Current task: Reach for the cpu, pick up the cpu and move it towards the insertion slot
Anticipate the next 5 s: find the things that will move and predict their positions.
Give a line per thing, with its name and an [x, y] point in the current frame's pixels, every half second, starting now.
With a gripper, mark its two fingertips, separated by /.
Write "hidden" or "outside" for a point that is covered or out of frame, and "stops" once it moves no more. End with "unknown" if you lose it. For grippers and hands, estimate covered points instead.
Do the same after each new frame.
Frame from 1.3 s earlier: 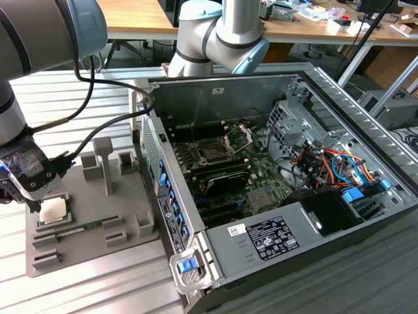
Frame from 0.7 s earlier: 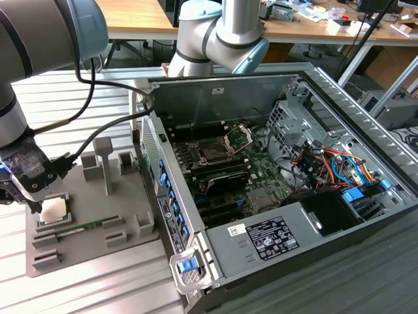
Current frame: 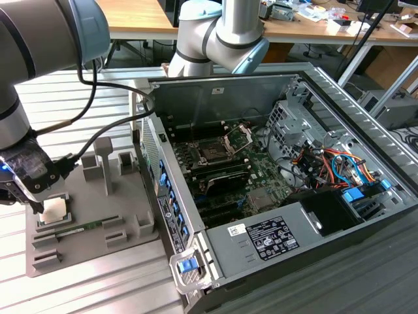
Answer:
gripper: [37, 206]/[37, 206] [38, 206]/[38, 206] [38, 206]/[38, 206] [38, 206]/[38, 206] [39, 206]/[38, 206] [45, 205]/[32, 208] [49, 203]/[27, 209] [51, 202]/[25, 210] stops

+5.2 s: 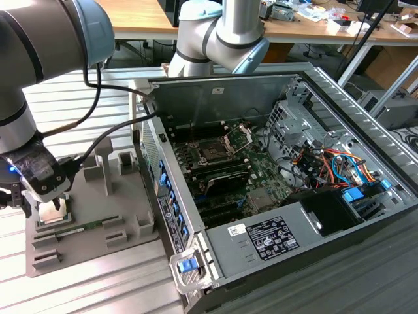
gripper: [54, 202]/[29, 210] [58, 202]/[33, 210] [59, 205]/[34, 212] [60, 205]/[34, 213] [60, 205]/[34, 213] [67, 202]/[26, 214] [71, 199]/[19, 214] [71, 199]/[20, 214] [73, 201]/[23, 216] [76, 203]/[26, 216] [78, 204]/[29, 217]

